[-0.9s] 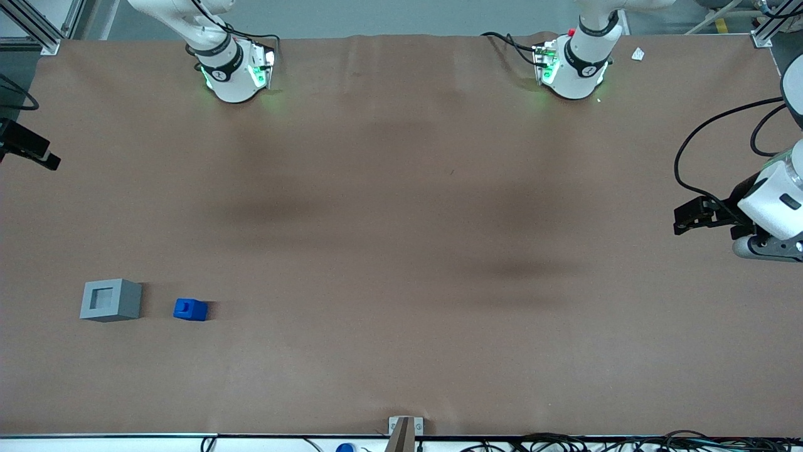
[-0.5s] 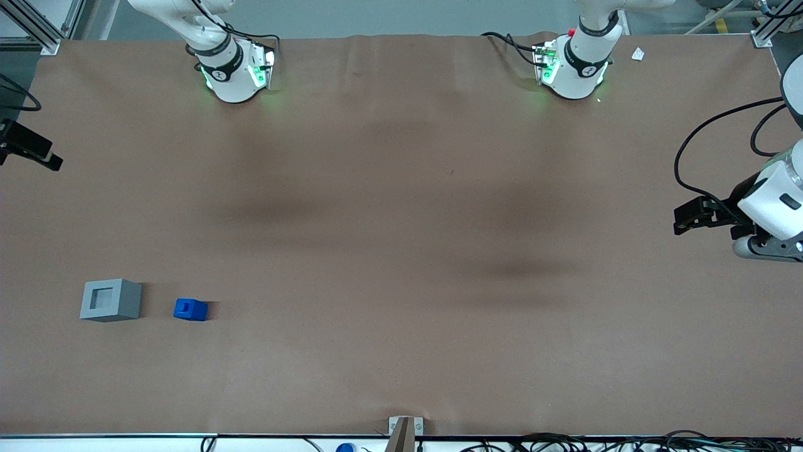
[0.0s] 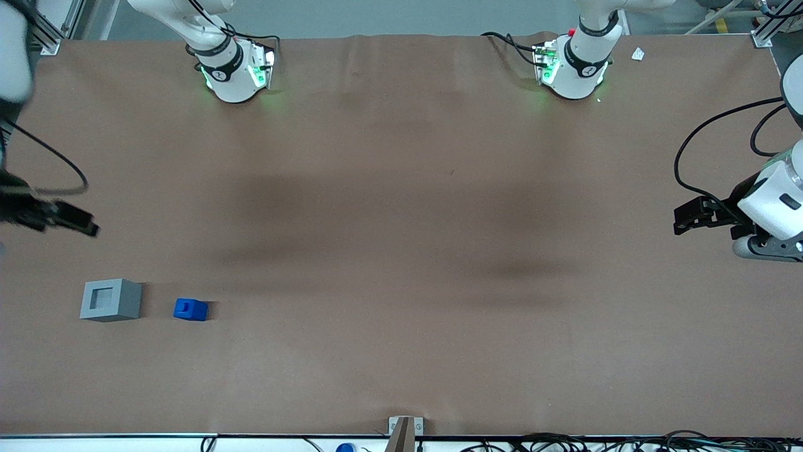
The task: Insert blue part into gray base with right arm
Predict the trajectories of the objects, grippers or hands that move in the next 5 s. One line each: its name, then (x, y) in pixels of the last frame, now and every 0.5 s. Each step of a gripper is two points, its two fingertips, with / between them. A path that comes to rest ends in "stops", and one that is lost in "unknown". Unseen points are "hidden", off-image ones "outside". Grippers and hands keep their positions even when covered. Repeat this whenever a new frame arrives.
blue part: (191, 310) (191, 310) (191, 310) (191, 310) (191, 310) (180, 309) (127, 301) (95, 298) (91, 299) stops
gripper: (50, 229)/(96, 233) (127, 293)/(165, 296) (164, 305)/(198, 307) (174, 308)/(208, 309) (176, 309)/(201, 310) (173, 309)/(191, 309) (103, 301)/(123, 297) (80, 298)/(100, 294) (75, 300)/(95, 297) stops

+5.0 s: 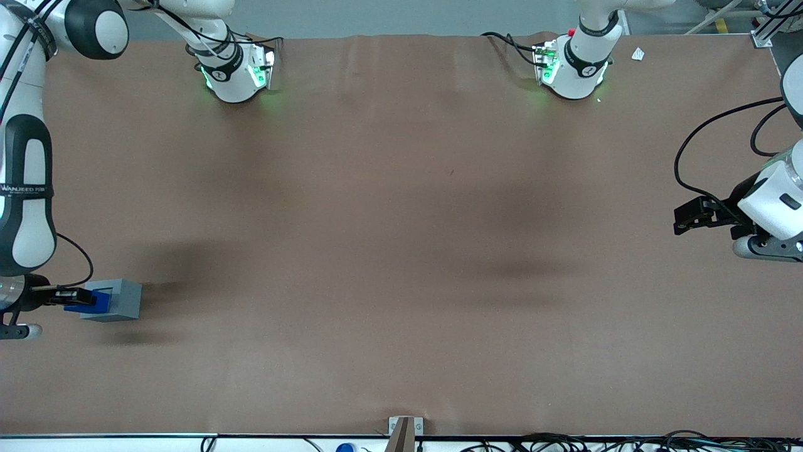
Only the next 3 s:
gripper: (75, 302)/(95, 302) (76, 299)/(95, 299) (76, 299)/(95, 298) (84, 294)/(103, 293) (86, 293)/(105, 292) (78, 295)/(112, 293) (46, 279)/(86, 280)

